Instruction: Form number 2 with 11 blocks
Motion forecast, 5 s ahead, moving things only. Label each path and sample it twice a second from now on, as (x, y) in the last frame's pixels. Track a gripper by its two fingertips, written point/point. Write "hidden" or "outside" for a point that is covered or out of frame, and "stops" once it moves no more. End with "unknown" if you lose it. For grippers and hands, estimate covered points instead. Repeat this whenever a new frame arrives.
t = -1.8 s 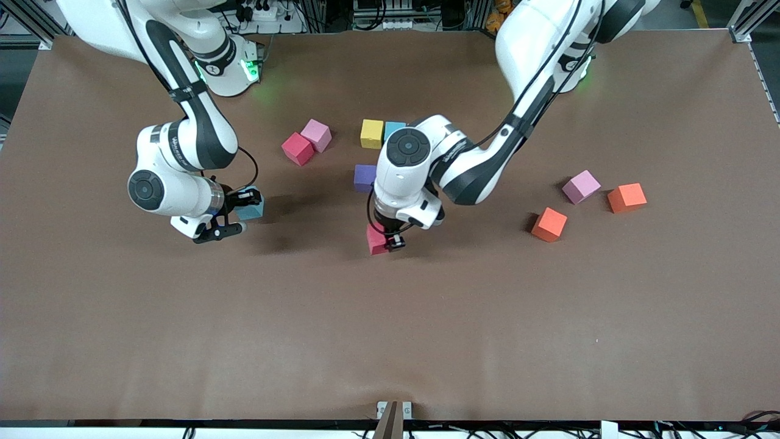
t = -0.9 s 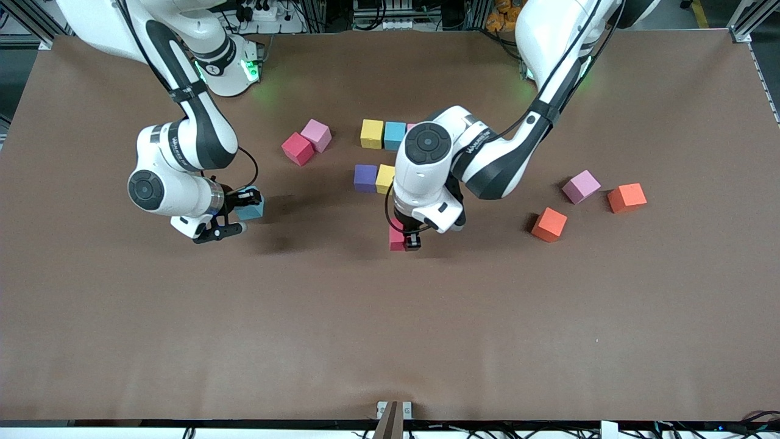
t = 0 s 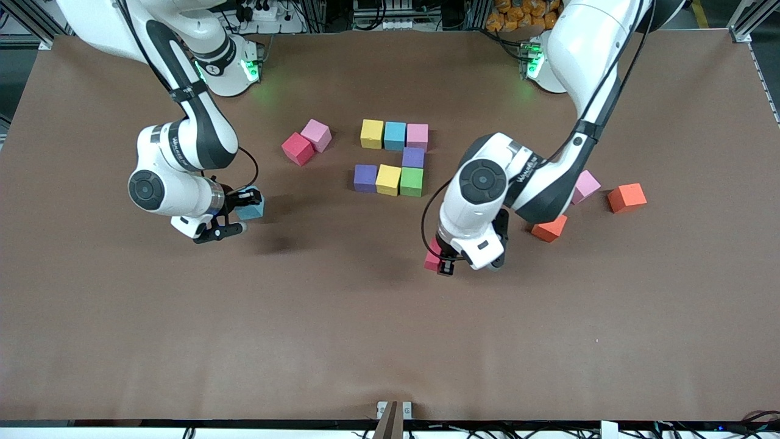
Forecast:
light blue block: (250, 205) (257, 206) (298, 203) (325, 210) (340, 214) (354, 214) (359, 212) (360, 211) (361, 209) stops
red block: (438, 256) (458, 265) (489, 275) (521, 274) (540, 273) (553, 271) (555, 269) (562, 267) stops
robot's left gripper: (442, 268)/(445, 246) (462, 277)/(469, 256) (489, 288)/(499, 267) (523, 287)/(535, 267) (542, 286)/(556, 266) (556, 285)/(569, 265) (557, 283)/(571, 264) (563, 281)/(577, 262) stops
robot's right gripper: (240, 206)/(257, 201) (246, 207)/(263, 202) (289, 201)/(307, 199) (316, 210)/(334, 211) (331, 216)/(349, 218) (347, 212)/(364, 215) (350, 210)/(367, 212) (351, 209)/(368, 212) (352, 207)/(369, 210) stops

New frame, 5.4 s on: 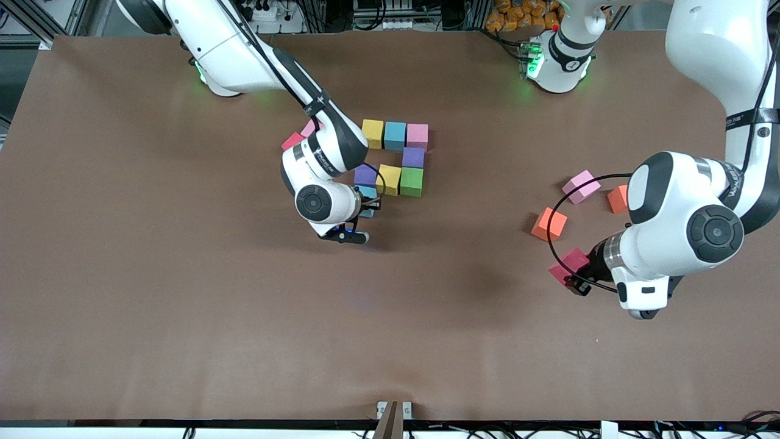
red block: (569, 267) (570, 267) (570, 267) (570, 267) (569, 267) (567, 266) (564, 265) (539, 258) (485, 261) (434, 263) (406, 255)
robot's left gripper: (570, 282)/(584, 263) (571, 282)/(586, 263) (571, 281)/(585, 262) (570, 281)/(585, 262) (570, 281)/(584, 262) (569, 280)/(584, 262) (566, 280)/(581, 261) (548, 275)/(564, 257) (479, 270)/(498, 257) (416, 269)/(437, 261) (389, 265)/(411, 259)
robot's right gripper: (355, 201)/(372, 203) (353, 202)/(371, 204) (353, 201)/(371, 203) (354, 200)/(371, 202) (352, 200)/(372, 202) (351, 200)/(373, 202) (351, 205)/(376, 206) (335, 185)/(365, 185) (280, 177)/(319, 175) (205, 167)/(246, 157) (164, 143)/(207, 136)

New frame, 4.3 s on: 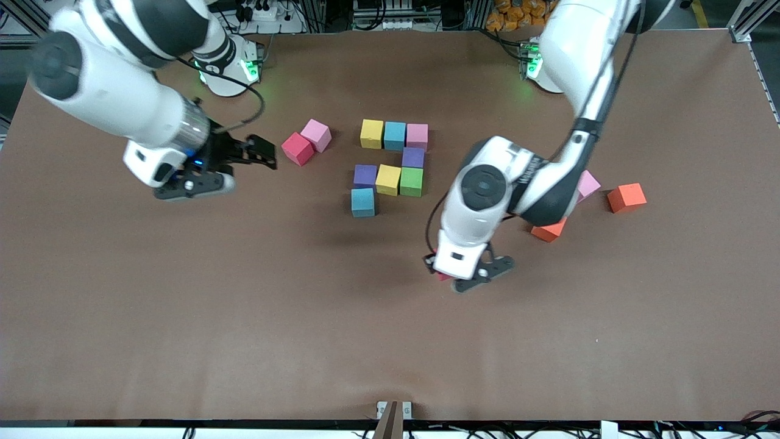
red block: (445, 266) (417, 258) (389, 251) (378, 246) (372, 240) (369, 237) (369, 237) (368, 233) stops
robot's left gripper: (440, 270)/(460, 260) (397, 267)/(419, 261) (382, 261)/(405, 257) (371, 259)/(393, 256) (362, 250)/(384, 249) (358, 244)/(380, 244) (359, 244)/(380, 244) (356, 239)/(377, 239) (354, 238)/(375, 239) stops
robot's right gripper: (235, 172)/(275, 165) (173, 157)/(217, 149) (181, 140)/(223, 132) (214, 140)/(252, 131) (231, 140)/(265, 132) (249, 136)/(281, 125) (259, 146)/(287, 131) (267, 148)/(293, 132) (274, 150)/(299, 133) (276, 157)/(300, 140) (277, 158)/(300, 140)

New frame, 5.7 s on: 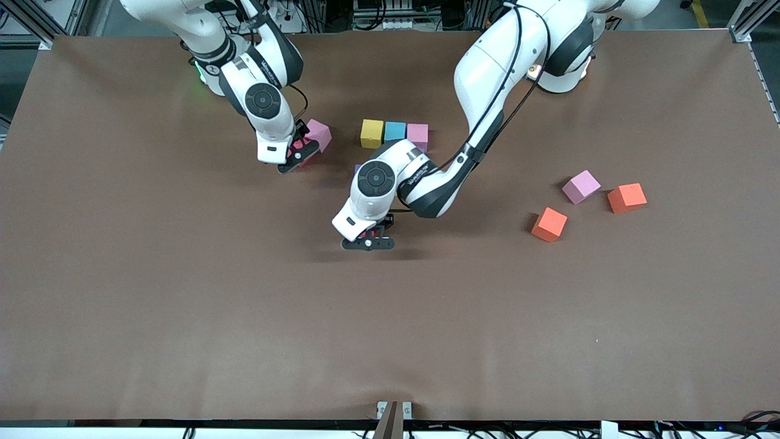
robot's left gripper: (353, 230)/(373, 230) (354, 228)/(374, 228) (354, 228)/(374, 228) (351, 228)/(371, 228) (350, 227)/(369, 227) (350, 227)/(370, 227) (352, 226)/(372, 227) (354, 226)/(385, 226) (345, 224)/(378, 225) (381, 230)/(419, 225) (507, 252)/(548, 240)
robot's right gripper: (274, 158)/(299, 140) (276, 159)/(300, 141) (280, 160)/(304, 142) (282, 159)/(306, 141) (283, 157)/(307, 140) (285, 152)/(309, 136) (285, 153)/(310, 137) (287, 158)/(311, 142) (286, 159)/(309, 142) (291, 157)/(305, 146) (281, 161)/(295, 150)

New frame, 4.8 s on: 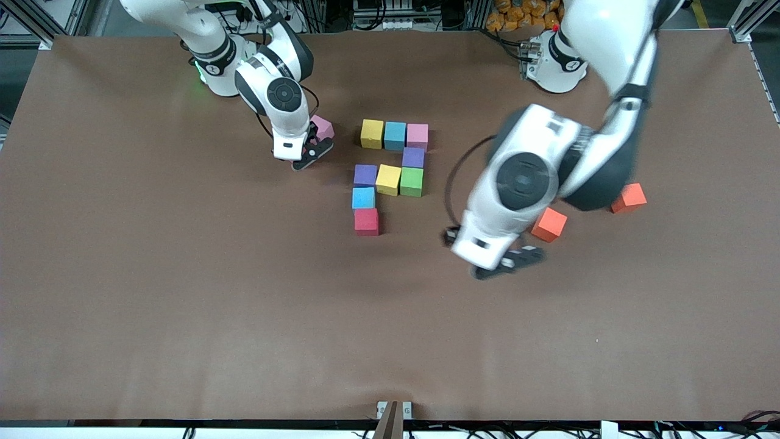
red block: hidden (283, 168) (294, 180) (328, 187) (374, 202) (389, 212) (391, 218) stops
robot's left gripper: (460, 243)/(499, 230) (553, 248)/(595, 242) (569, 229)/(609, 231) (566, 223)/(604, 229) (552, 220)/(587, 227) (544, 219)/(578, 228) (543, 216)/(575, 228) (543, 215)/(575, 228) (541, 216)/(573, 228) stops
robot's right gripper: (289, 156)/(303, 146) (271, 171)/(287, 160) (280, 181)/(298, 170) (316, 186)/(336, 178) (365, 190)/(386, 187) (378, 199)/(398, 198) (380, 210)/(399, 209) (381, 214)/(400, 213) stops

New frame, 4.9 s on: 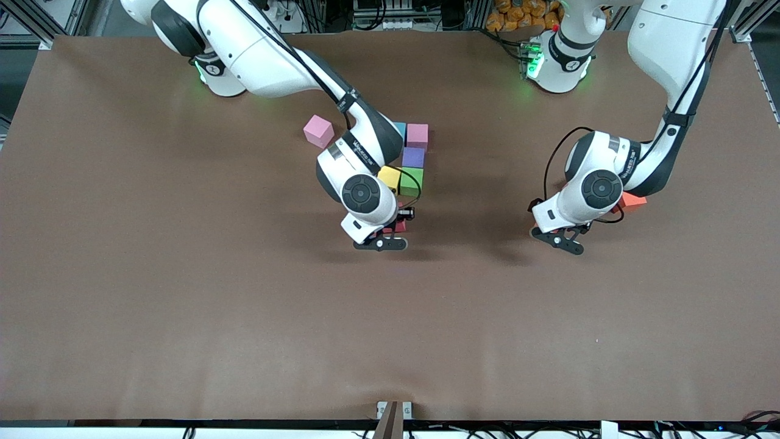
orange block: (548, 224) hidden hidden hidden hidden hidden hidden (547, 235) (544, 236) (528, 233) (518, 230)
robot's left gripper: (538, 216)/(569, 228) (536, 218)/(566, 230) (534, 219)/(564, 231) (534, 221)/(562, 232) (536, 223)/(559, 232) (538, 228)/(558, 236) (538, 233)/(559, 240) (537, 235)/(560, 241) (536, 237)/(559, 240) (516, 236)/(538, 232) (504, 235)/(524, 224)

